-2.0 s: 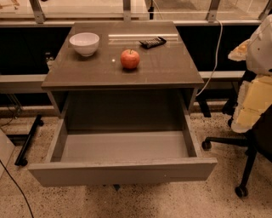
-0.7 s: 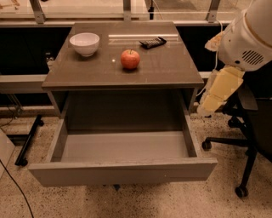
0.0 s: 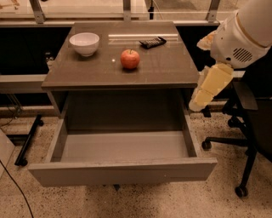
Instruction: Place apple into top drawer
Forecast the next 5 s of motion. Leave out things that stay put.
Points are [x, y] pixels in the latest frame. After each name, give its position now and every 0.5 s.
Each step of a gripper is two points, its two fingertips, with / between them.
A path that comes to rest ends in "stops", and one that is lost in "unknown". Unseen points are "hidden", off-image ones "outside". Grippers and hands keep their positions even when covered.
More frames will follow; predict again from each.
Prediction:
gripper with yellow padded fingers: [194, 108]/[198, 45] [187, 105]/[195, 45] [172, 96]/[185, 42] [157, 86]/[175, 39] [152, 84]/[169, 38] [145, 80]/[163, 37] [136, 77]/[156, 35] [128, 74]/[148, 36] [124, 71]/[143, 36] [122, 68]/[141, 38] [121, 69]/[140, 43]

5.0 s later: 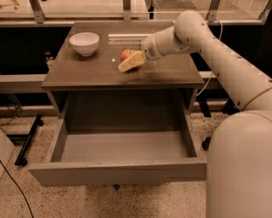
red apple: [130, 59] [130, 59] [130, 59] [135, 64] [142, 74] [145, 93] [147, 112] [142, 115] [139, 118] [139, 124] [139, 130]
gripper with yellow padded fingers: [121, 69]/[140, 43] [122, 66]/[135, 49] [123, 64]/[130, 52] [128, 70]/[135, 55] [136, 84]/[142, 63] [138, 102]/[145, 82] [140, 121]/[149, 100] [135, 123]/[144, 105] [131, 126]/[141, 108] [132, 131]/[141, 115] [132, 136]/[141, 121]

